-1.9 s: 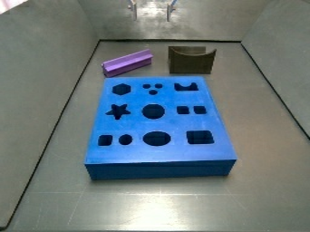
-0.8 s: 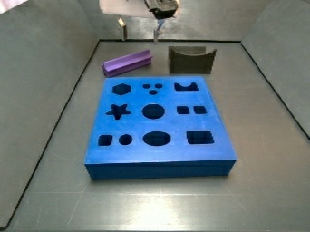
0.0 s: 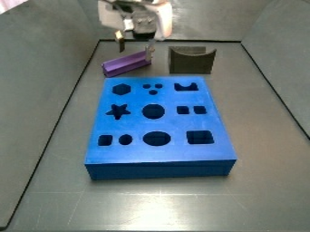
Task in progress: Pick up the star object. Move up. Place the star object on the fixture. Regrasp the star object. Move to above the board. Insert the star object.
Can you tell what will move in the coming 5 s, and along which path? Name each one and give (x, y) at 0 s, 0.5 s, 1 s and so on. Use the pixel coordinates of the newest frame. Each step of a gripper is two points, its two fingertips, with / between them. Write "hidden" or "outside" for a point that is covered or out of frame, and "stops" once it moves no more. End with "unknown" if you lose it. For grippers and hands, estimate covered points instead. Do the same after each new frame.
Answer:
purple star peg: (127, 63) (127, 63) (128, 65) (129, 64) (130, 63) (129, 50) (128, 34) (126, 16) (128, 3) (143, 5) (159, 4)
gripper: (148, 60)/(124, 53) (144, 69)/(123, 61) (135, 69)/(126, 65) (137, 68)/(128, 64) (137, 68)/(128, 64) (137, 55)/(128, 52) (137, 40)/(127, 37) (136, 19)/(125, 16) (138, 8)/(126, 6) (154, 8)/(141, 8) (167, 9)/(155, 10)

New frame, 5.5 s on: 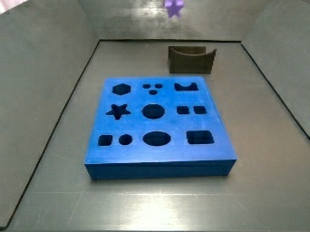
purple star peg: (174, 3) (184, 2) (191, 3) (192, 18) (193, 32) (194, 40) (194, 45) stops
gripper: (181, 6)/(167, 7) (191, 3)/(177, 3) (198, 3)/(184, 3) (199, 18)/(185, 18) (198, 40)/(186, 40) (200, 42)/(187, 41) (210, 36)/(181, 35) (214, 13)/(183, 13) outside outside outside

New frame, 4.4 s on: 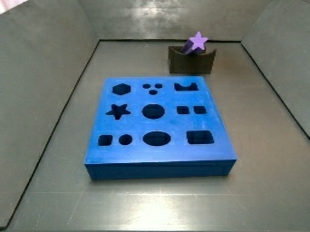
purple star peg: (194, 45) (194, 45) (194, 45) (194, 45) (194, 45) (194, 45) (194, 45) (194, 45) (194, 40) (193, 34) (193, 28)
gripper: outside outside outside outside outside outside outside (215, 24)/(183, 25) (212, 44)/(181, 45) (201, 55)/(188, 55) (203, 38)/(189, 39)

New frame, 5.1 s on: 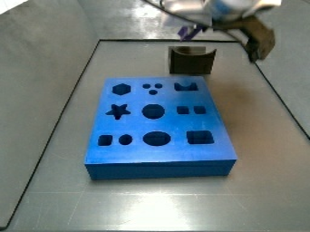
purple star peg: (193, 27) (193, 10) (193, 0) hidden hidden hidden (151, 4) (145, 12) (135, 27) (124, 49) (124, 65)
gripper: (204, 32)/(190, 33) (207, 6)/(192, 7) outside outside outside outside outside outside outside (142, 45)/(113, 42) (137, 63)/(111, 58)

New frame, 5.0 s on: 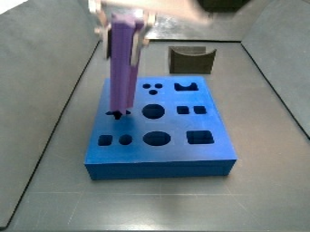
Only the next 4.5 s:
purple star peg: (124, 65) (121, 71) (117, 76) (111, 77) (105, 76) (106, 76) (115, 74) (119, 84) (123, 88) (127, 92)
blue board with shaped holes: (159, 124) (159, 124) (159, 124) (159, 124) (159, 124) (159, 124) (160, 122) (161, 121) (165, 120) (169, 119)
gripper: (137, 63)/(111, 58) (132, 72)/(110, 64) (123, 76)/(102, 67) (118, 79)/(98, 70) (110, 73)/(91, 67) (107, 72)/(87, 67) (116, 72)/(96, 67) (123, 85)/(104, 78) (130, 95)/(112, 89) (133, 94)/(115, 88)

